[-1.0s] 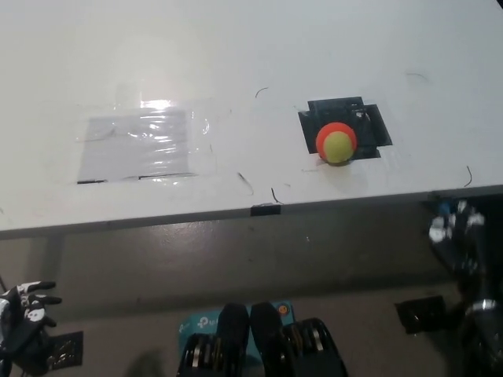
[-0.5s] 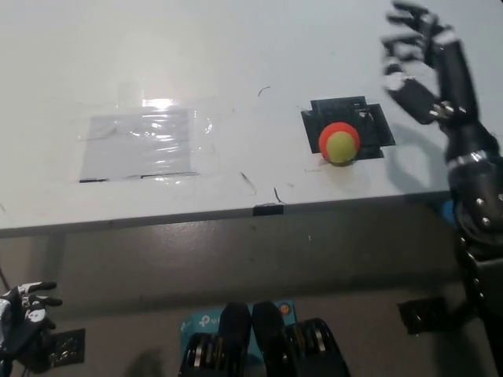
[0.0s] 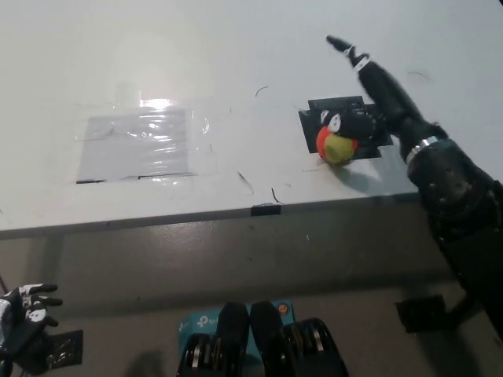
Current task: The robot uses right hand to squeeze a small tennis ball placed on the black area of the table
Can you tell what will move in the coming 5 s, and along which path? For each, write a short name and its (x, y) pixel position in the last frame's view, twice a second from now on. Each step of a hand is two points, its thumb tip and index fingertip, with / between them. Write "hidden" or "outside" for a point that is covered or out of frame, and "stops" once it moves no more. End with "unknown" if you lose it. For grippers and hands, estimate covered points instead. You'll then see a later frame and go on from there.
orange and yellow tennis ball: (337, 144) (337, 144) (335, 143) (322, 143) (329, 143) (322, 148) (332, 156) (361, 142) (387, 130) (398, 128) (403, 110)
left hand: (58, 324)/(58, 287) (61, 323)/(60, 287) (60, 326)/(61, 287) (63, 323)/(64, 284) (64, 295)/(62, 255) (63, 295)/(62, 256) (63, 296)/(62, 256) (64, 299)/(63, 259) (65, 307)/(66, 268) (64, 314)/(68, 273) (63, 313)/(66, 271)
right hand: (325, 113)/(328, 38) (321, 155)/(330, 85) (325, 174)/(339, 119) (299, 156)/(299, 102) (315, 135)/(306, 103) (303, 141)/(294, 132) (309, 153)/(309, 143) (339, 134)/(346, 120) (377, 111)/(376, 100) (407, 102)/(401, 90) (423, 86)/(415, 70)

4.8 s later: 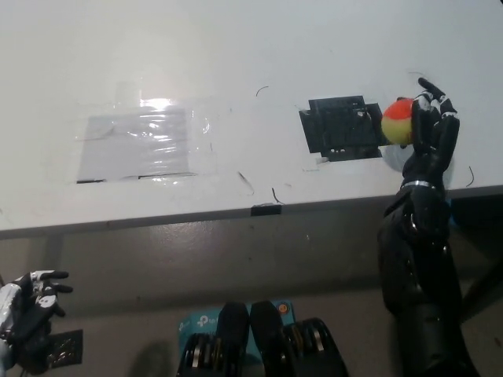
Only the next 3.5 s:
orange and yellow tennis ball: (404, 122) (402, 92) (375, 140) (351, 151) (347, 140) (351, 124) (351, 118) (349, 118)
left hand: (65, 315)/(68, 274) (60, 310)/(62, 266) (64, 310)/(65, 269) (66, 308)/(63, 264) (66, 292)/(63, 250) (66, 293)/(64, 251) (67, 303)/(65, 261) (69, 310)/(68, 267)
right hand: (425, 94)/(420, 80) (420, 73)/(407, 54) (370, 108)/(378, 103) (332, 134)/(338, 127) (326, 138)/(318, 97) (297, 147)/(299, 82) (281, 132)/(289, 55) (328, 124)/(328, 62)

